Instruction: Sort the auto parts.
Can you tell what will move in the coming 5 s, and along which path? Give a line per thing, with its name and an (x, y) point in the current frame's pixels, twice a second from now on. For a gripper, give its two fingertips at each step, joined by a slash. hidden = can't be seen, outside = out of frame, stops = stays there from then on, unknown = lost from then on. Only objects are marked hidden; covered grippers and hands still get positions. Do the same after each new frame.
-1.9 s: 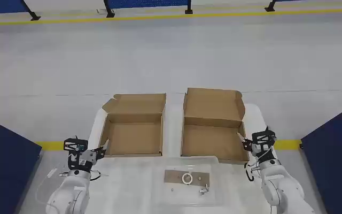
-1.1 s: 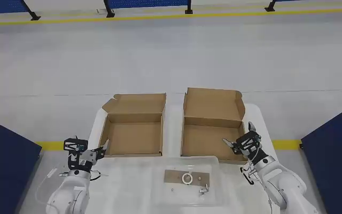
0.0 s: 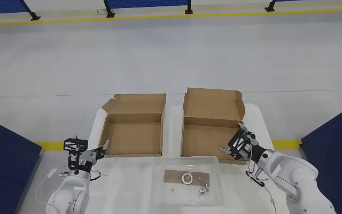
robot's right gripper: (218, 150)/(240, 124) (216, 158)/(231, 128) (215, 165)/(224, 132) (210, 172)/(217, 138) (207, 176)/(210, 141) (207, 176)/(210, 142) (203, 182)/(204, 147) (203, 187)/(203, 152) (202, 193)/(199, 158) (203, 195)/(199, 161) (203, 197)/(199, 163)

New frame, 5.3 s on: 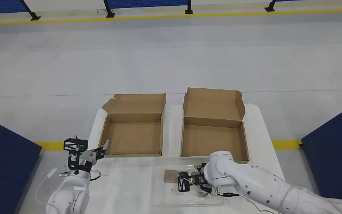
robot's right gripper: (203, 198)/(199, 164) (202, 198)/(199, 165) (201, 190)/(199, 173) (200, 186)/(199, 173) (199, 182)/(199, 174) (200, 181)/(199, 176) (200, 181)/(199, 177) (200, 178)/(200, 177) (200, 178)/(199, 177) (197, 177)/(197, 176) (204, 178)/(204, 177)

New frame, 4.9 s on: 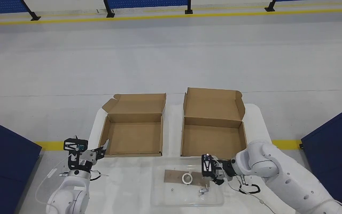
small silver nut: hidden (198, 178) (198, 179) (198, 180) (201, 178) (207, 173) (222, 162) (217, 162) (219, 154) (221, 146) (221, 139)
robot's right gripper: (204, 178)/(204, 177) (201, 178)/(201, 177) (199, 180)/(199, 180) (199, 178)/(198, 177) (204, 177)/(203, 176) (211, 173)/(210, 172) (226, 162)/(223, 162) (215, 161)/(213, 161) (217, 157)/(215, 157) (224, 149)/(222, 150) (224, 138)/(222, 139)

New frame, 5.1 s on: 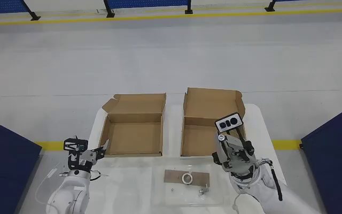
small silver nut: (221, 137) (239, 133) (238, 136) (236, 140) (234, 143) (234, 151) (245, 149) (241, 146) (231, 147) (222, 148) (215, 144)
robot's right gripper: (224, 138)/(222, 139) (241, 133)/(239, 134) (225, 138)/(223, 139) (248, 142)/(246, 143) (237, 144)/(235, 145) (237, 151)/(235, 152) (247, 149)/(245, 150) (244, 146)/(241, 147) (246, 151)/(244, 151) (224, 149)/(222, 150) (221, 147)/(219, 147)

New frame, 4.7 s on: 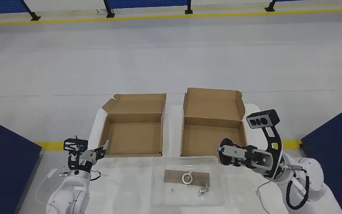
small silver nut: (218, 149) (214, 140) (212, 133) (219, 123) (225, 121) hidden hidden hidden hidden hidden hidden
robot's right gripper: (221, 149)/(219, 149) (212, 138)/(212, 138) (213, 134)/(213, 134) (222, 124)/(223, 124) (222, 122)/(223, 122) (224, 118)/(225, 119) (224, 129)/(225, 129) (225, 137)/(226, 137) (225, 141)/(226, 141) stops

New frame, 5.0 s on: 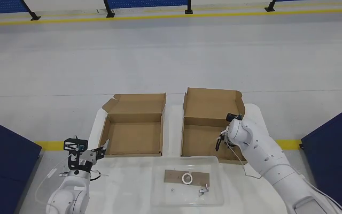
robot's right gripper: (226, 143)/(227, 143) (223, 141)/(231, 144) (215, 133)/(240, 140) (215, 127)/(242, 135) (209, 129)/(237, 129) (205, 139)/(232, 131) (206, 164)/(221, 135) (199, 180)/(208, 145) (202, 193)/(205, 156) (204, 199)/(204, 161) (206, 202)/(204, 165)

